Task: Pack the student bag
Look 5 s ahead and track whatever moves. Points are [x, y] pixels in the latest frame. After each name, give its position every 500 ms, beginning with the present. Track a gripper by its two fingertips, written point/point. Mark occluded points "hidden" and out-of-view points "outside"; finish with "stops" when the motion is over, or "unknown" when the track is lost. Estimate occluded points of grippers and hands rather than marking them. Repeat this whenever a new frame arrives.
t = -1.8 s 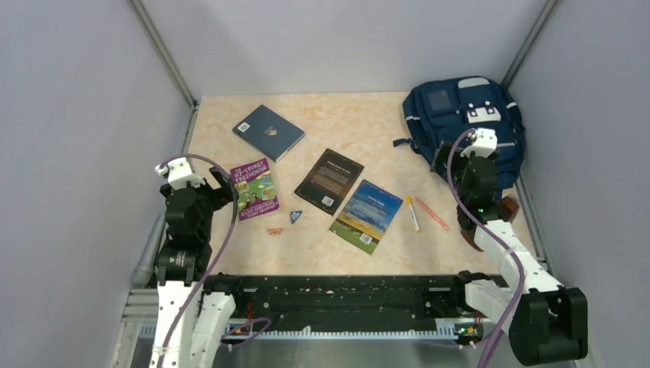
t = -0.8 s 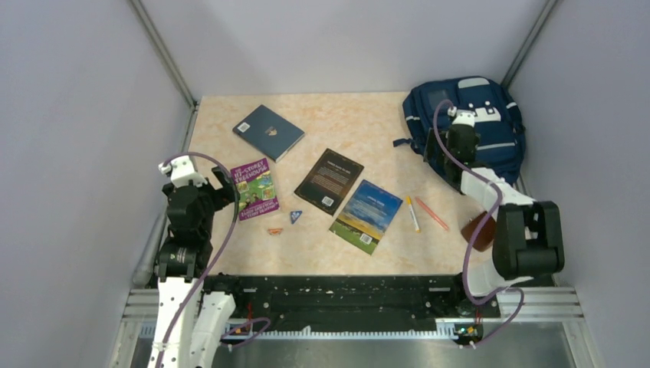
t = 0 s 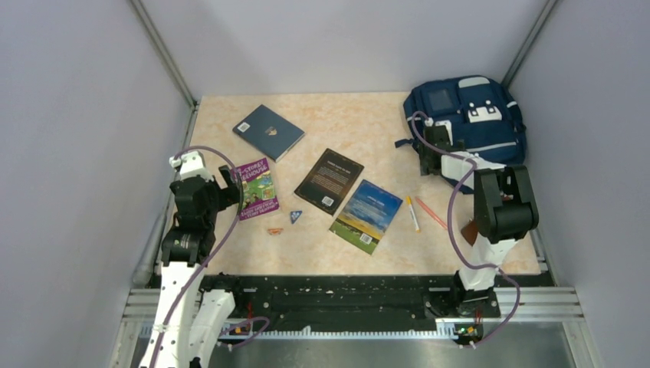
navy blue backpack: [466, 131] [463, 133] [428, 136] [382, 141] [374, 141] [374, 141] [374, 141] [373, 141] [359, 141] [348, 141] [346, 144]
robot's left gripper: [203, 193]/[234, 183] [204, 193]/[234, 183] [203, 193]/[233, 183] [203, 193]/[234, 183] [208, 191]/[238, 183] [208, 191]/[238, 184] [207, 191]/[238, 183] [207, 191]/[238, 183] [220, 184]/[248, 180] [292, 161]/[316, 173] [322, 163]/[343, 185]
robot's right gripper: [433, 171]/[457, 169] [442, 164]/[443, 164] [393, 150]/[393, 150] [326, 170]/[342, 163] [374, 150]/[400, 147] [414, 167]/[433, 174] [407, 168]/[421, 175] [411, 171]/[413, 172] [407, 161]/[407, 161] [363, 158]/[363, 158] [357, 164]/[357, 164]

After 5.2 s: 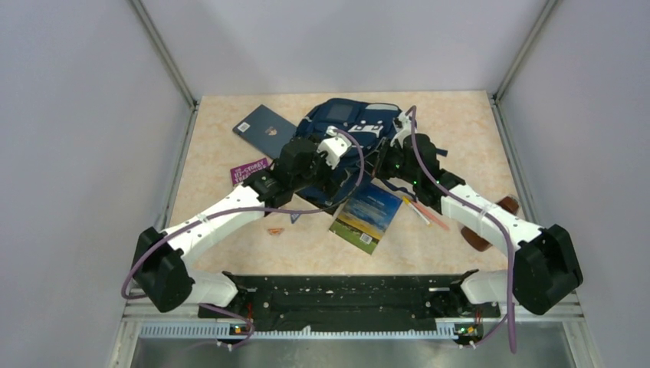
robot's left gripper: [323, 160]/[344, 182] [339, 172]/[340, 173] [328, 157]/[328, 157] [321, 158]/[321, 158] [322, 159]/[322, 159] stops
robot's right gripper: [357, 163]/[357, 163] [359, 162]/[359, 162] [373, 150]/[395, 150] [400, 154]/[418, 152] [394, 156]/[405, 154] [391, 159]/[400, 157] [383, 151]/[390, 149] [380, 153]/[380, 153] [387, 155]/[387, 155] [382, 162]/[383, 162] [369, 171]/[370, 171]

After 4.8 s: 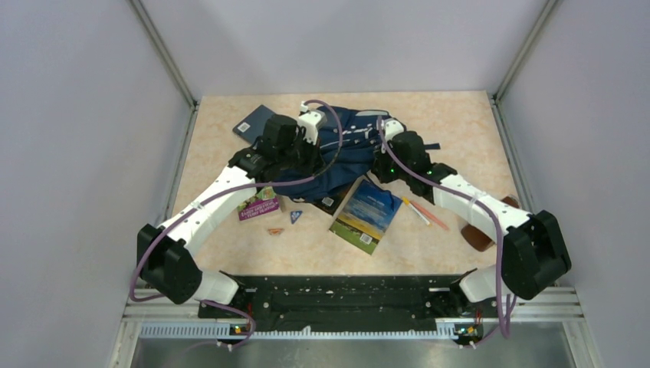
robot's left gripper: [322, 163]/[322, 163] [321, 164]/[321, 164] [319, 164]/[319, 164] [316, 167]/[316, 167] [317, 164]/[317, 164] [317, 167]/[317, 167] [316, 168]/[316, 168] [316, 171]/[316, 171] [305, 147]/[322, 164] [316, 160]/[334, 176] [319, 165]/[335, 176]
robot's right gripper: [373, 170]/[373, 170] [361, 175]/[361, 175] [347, 176]/[348, 176] [330, 186]/[330, 186] [337, 171]/[357, 162] [372, 167]/[398, 158] [364, 170]/[384, 151] [358, 160]/[360, 157] [361, 150]/[361, 150] [353, 154]/[353, 154] [350, 158]/[350, 158]

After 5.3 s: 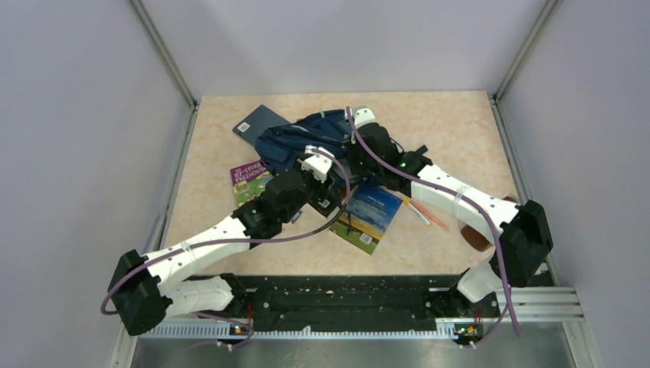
navy blue backpack: [329, 148] [329, 148] [330, 148] [332, 150] [334, 151] [337, 152] [338, 153] stops
robot's left gripper: [315, 165]/[331, 176] [318, 165]/[321, 167] [320, 166]/[320, 166] [315, 167]/[315, 167] [302, 160]/[302, 160] [288, 160]/[288, 160] [303, 174]/[314, 181] [304, 174]/[314, 179] [309, 173]/[309, 173] [300, 168]/[302, 169] [297, 170]/[299, 170]

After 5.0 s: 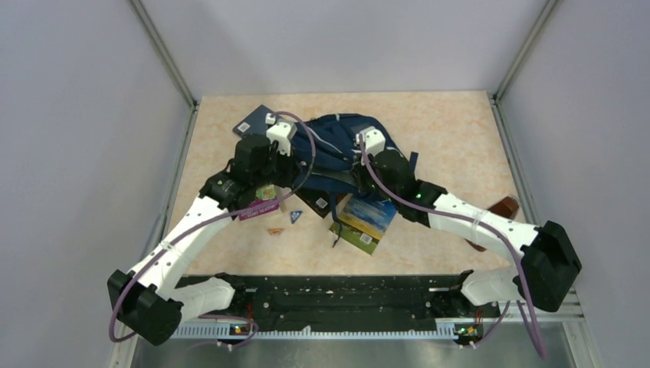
navy blue backpack: [340, 157] [343, 160] [344, 162] [340, 165] [339, 168] [340, 171] [342, 173] stops
robot's left gripper: [297, 169]/[298, 170] [298, 176]/[299, 177] [277, 165]/[279, 165] [264, 157]/[266, 157] [269, 158]/[271, 158] [272, 161]/[273, 161] [273, 161]/[273, 161] [273, 161]/[274, 161] [273, 162]/[274, 162] [273, 162]/[273, 162] [270, 155]/[271, 155]
robot's right gripper: [352, 170]/[352, 169] [357, 173]/[357, 173] [358, 176]/[358, 176] [358, 179]/[359, 178] [344, 184]/[362, 169] [306, 172]/[325, 154] [292, 195]/[309, 175] [303, 189]/[311, 181] [299, 198]/[311, 183] [309, 191]/[309, 191] [317, 186]/[317, 186]

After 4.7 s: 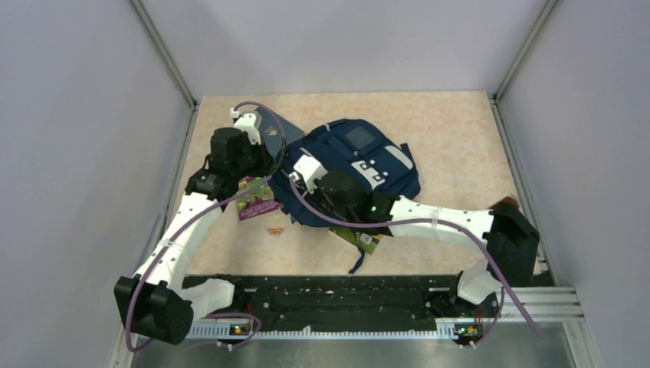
navy blue backpack: [345, 174] [343, 179] [342, 180] [341, 181] [339, 182] [338, 183] [337, 183] [338, 181] [343, 174] [353, 154] [360, 145]
robot's left gripper: [272, 160]/[272, 160] [271, 152]/[271, 152] [275, 143]/[275, 143] [282, 139]/[283, 138] [293, 131]/[294, 131] [298, 127]/[298, 127] [261, 125]/[281, 118] [248, 169]/[270, 161] [271, 188]/[271, 188] [273, 167]/[274, 167] [285, 160]/[286, 160]
robot's right gripper: [311, 189]/[311, 189] [319, 184]/[319, 184] [320, 178]/[320, 177] [320, 173]/[321, 173] [316, 171]/[316, 171] [311, 169]/[311, 169] [320, 158]/[320, 158] [325, 151]/[325, 151] [332, 130]/[332, 130] [378, 84]/[378, 84] [422, 87]/[422, 87]

